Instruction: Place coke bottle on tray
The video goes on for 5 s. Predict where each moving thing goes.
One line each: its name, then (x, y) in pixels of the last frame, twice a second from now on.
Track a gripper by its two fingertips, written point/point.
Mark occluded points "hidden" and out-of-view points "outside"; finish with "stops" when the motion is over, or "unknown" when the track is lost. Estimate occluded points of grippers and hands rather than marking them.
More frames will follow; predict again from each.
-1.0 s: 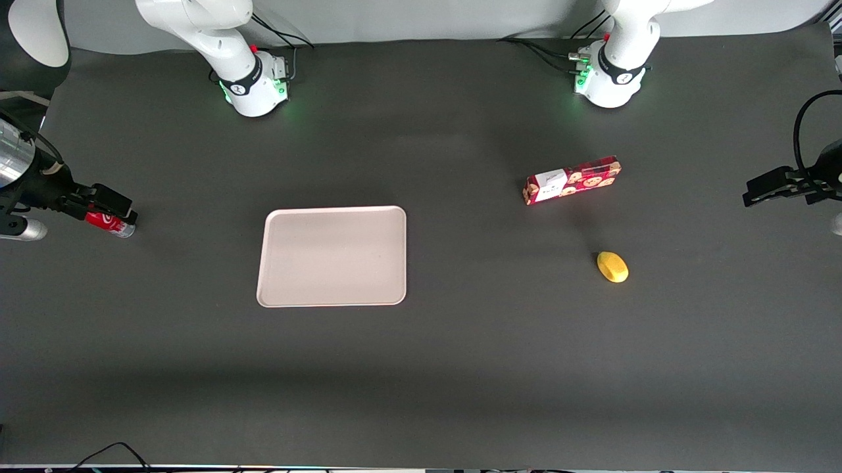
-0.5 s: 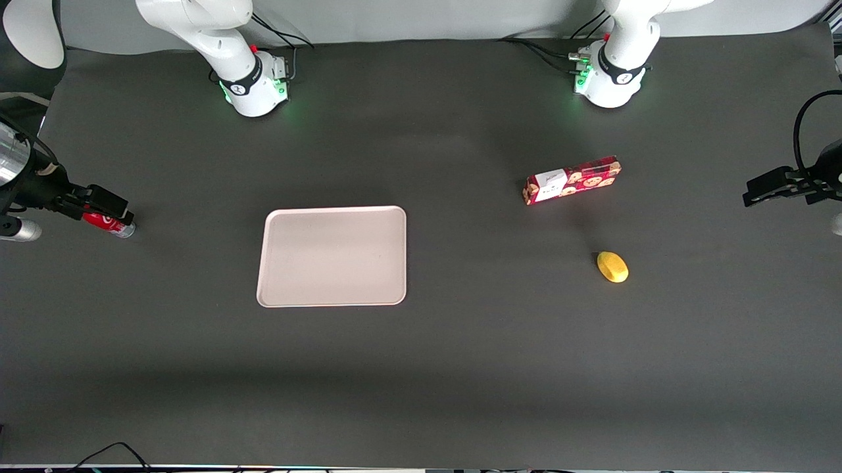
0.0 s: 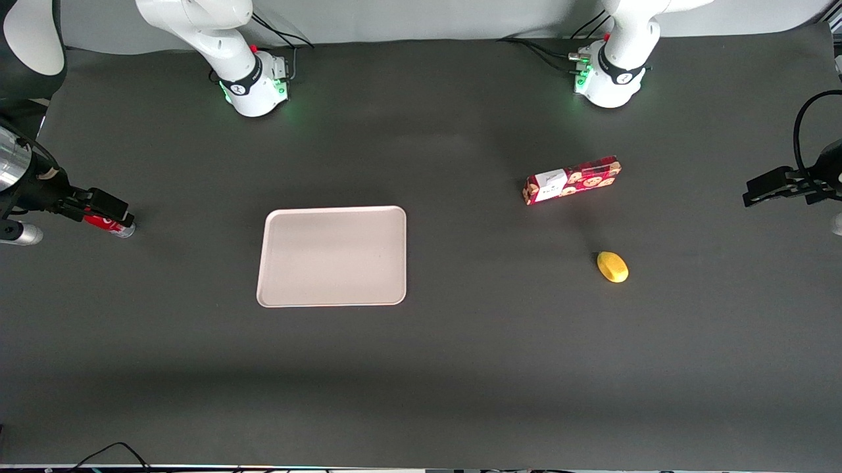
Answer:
red coke bottle: (101, 217) (101, 217) (101, 217) (101, 217) (101, 217) (101, 217) (101, 217) (101, 217) (98, 218) (70, 223) (56, 216)
gripper: (86, 217)/(130, 222) (72, 206)/(115, 213) (48, 182)/(87, 187) (44, 179)/(81, 182) (56, 190)/(90, 192) (58, 198)/(91, 200) (68, 203)/(93, 204) (77, 204)/(87, 205) (72, 205)/(83, 206) (34, 208)/(47, 207) (13, 199)/(27, 198)

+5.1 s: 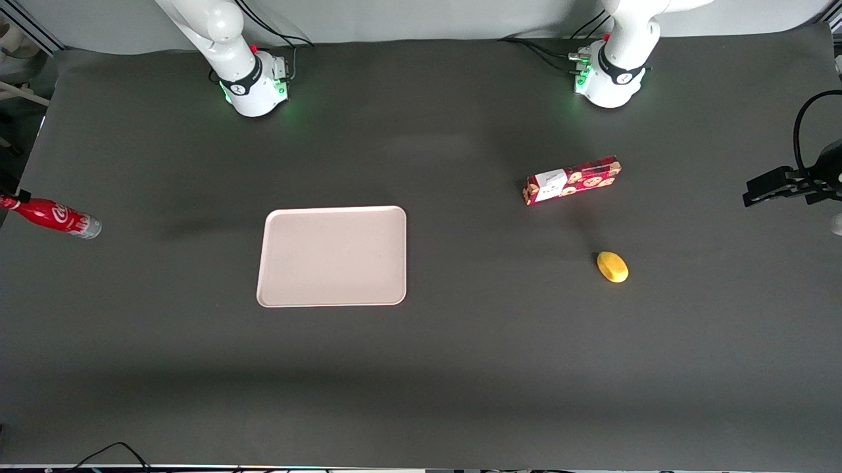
red coke bottle: (54, 215) (145, 224) (237, 233) (258, 248) (267, 264) stops
gripper: (16, 201)/(31, 200) (100, 217)/(115, 215) (217, 212)/(232, 211) (252, 261)/(265, 261) (253, 260)/(266, 259) (245, 260)/(269, 259) (206, 260)/(249, 260) (114, 204)/(162, 207) (101, 201)/(147, 206) (90, 214)/(135, 221) (72, 216)/(118, 225)

